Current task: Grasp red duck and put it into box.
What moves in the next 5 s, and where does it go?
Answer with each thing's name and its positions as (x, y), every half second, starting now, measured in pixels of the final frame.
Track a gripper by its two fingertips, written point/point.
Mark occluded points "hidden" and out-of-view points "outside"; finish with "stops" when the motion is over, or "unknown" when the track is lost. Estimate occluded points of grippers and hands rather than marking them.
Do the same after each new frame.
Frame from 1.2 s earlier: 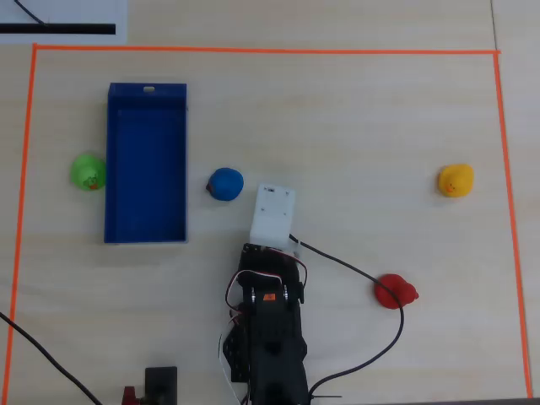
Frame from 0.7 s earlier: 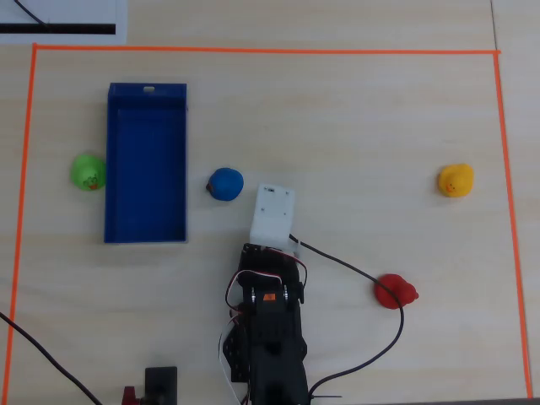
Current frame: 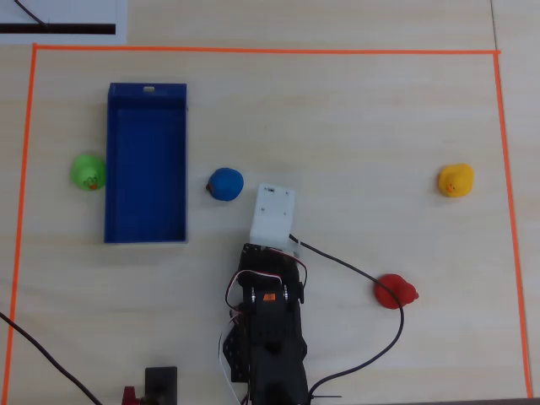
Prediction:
red rubber duck: (395, 291) (395, 291) (395, 291) hidden hidden (395, 291) (395, 291) (395, 293) (390, 290) (325, 232) (261, 175)
gripper: (264, 251)/(264, 251) (265, 250)/(256, 248) (315, 230)/(313, 229) (417, 241)/(396, 206) (463, 285)/(447, 244) (443, 316)/(426, 276) (411, 324)/(391, 287) (389, 320)/(374, 294) (395, 311)/(392, 306) (397, 228)/(395, 224) (281, 166)/(277, 163)

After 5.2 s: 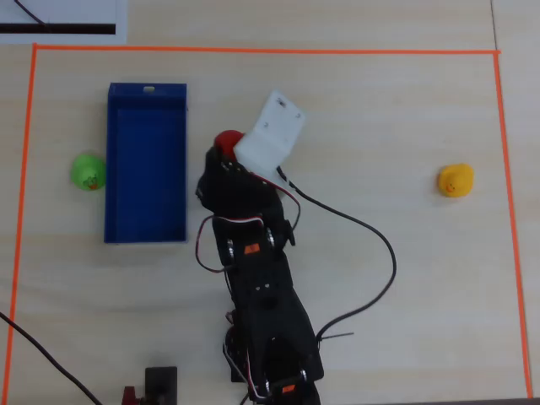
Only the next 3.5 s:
red rubber duck: (231, 148) (164, 171) (134, 184) stops
gripper: (230, 155)/(225, 151) (137, 169)/(132, 168) (157, 177)/(119, 166) (248, 146)/(247, 146) (267, 176)/(267, 176) (256, 212)/(255, 212) (257, 250)/(257, 250) (258, 250)/(255, 250)

